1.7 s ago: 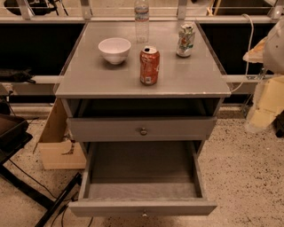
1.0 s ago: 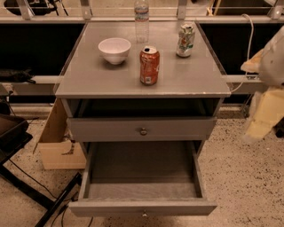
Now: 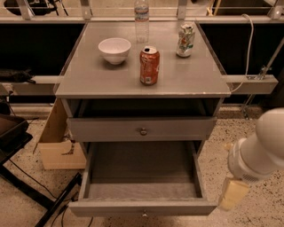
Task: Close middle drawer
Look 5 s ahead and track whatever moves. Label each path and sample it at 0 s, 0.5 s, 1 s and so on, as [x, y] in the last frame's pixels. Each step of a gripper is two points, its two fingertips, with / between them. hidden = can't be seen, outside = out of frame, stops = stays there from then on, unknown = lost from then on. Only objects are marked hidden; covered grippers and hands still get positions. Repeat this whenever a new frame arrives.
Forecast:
gray wooden drawer: [143, 178] [143, 178] [143, 178] [143, 178] [143, 178] [143, 178] [143, 176] [143, 175] [144, 173] [144, 171] [144, 170]
robot gripper: [221, 208]/[225, 147] [212, 213]/[213, 179] [203, 218]/[201, 211] [197, 221]/[194, 216] [191, 225]/[188, 220] [185, 225]/[183, 222] [183, 225]/[181, 220] [182, 225]/[180, 218] [181, 223]/[181, 214] [179, 220]/[181, 210] [177, 216]/[179, 208]

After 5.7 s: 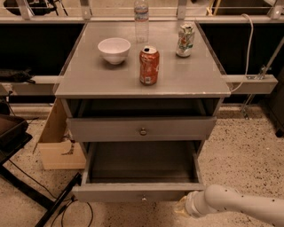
gray wooden drawer: [143, 168] [143, 166] [143, 162] [143, 157] [143, 153] [143, 148] [143, 145] stops
robot gripper: [175, 211]/[176, 206] [173, 208]/[173, 203] [170, 204]/[170, 200] [169, 197]/[169, 193] [167, 184]/[167, 181] [167, 175]/[167, 172] [166, 168]/[166, 165] [166, 168]/[166, 165] [165, 177]/[166, 161] [167, 185]/[166, 160] [166, 181]/[166, 160]

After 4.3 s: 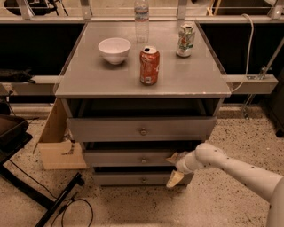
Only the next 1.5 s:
robot gripper: [168, 186]/[166, 160] [166, 183]/[166, 160] [165, 173]/[166, 161] [168, 173]/[168, 167]

